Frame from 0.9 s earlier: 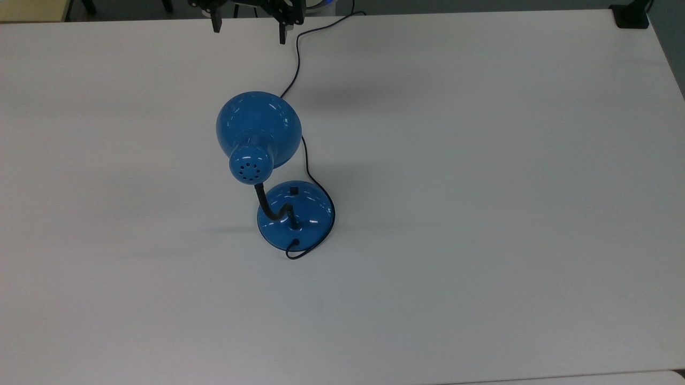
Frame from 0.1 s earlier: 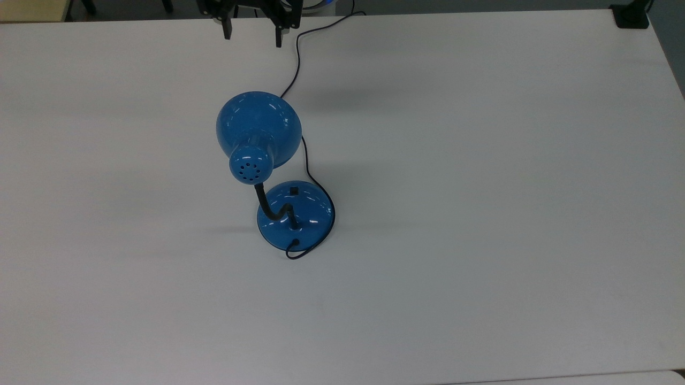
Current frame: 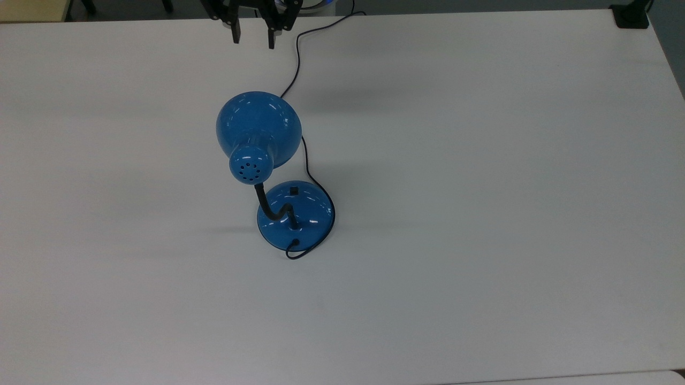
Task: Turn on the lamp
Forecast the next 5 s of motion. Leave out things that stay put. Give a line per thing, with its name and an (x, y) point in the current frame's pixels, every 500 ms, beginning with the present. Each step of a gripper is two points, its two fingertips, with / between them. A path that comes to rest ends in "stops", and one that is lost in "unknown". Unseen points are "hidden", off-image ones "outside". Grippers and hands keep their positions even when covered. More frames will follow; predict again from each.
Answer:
gripper: (239, 39)/(271, 44) (259, 47)/(262, 47) (273, 97)/(276, 97) (281, 131)/(284, 131) (284, 164)/(287, 164) (285, 182)/(287, 182) (286, 190)/(289, 190) (294, 194)/(297, 194) (294, 197)/(297, 197) (292, 191)/(297, 191) (284, 127)/(291, 128)

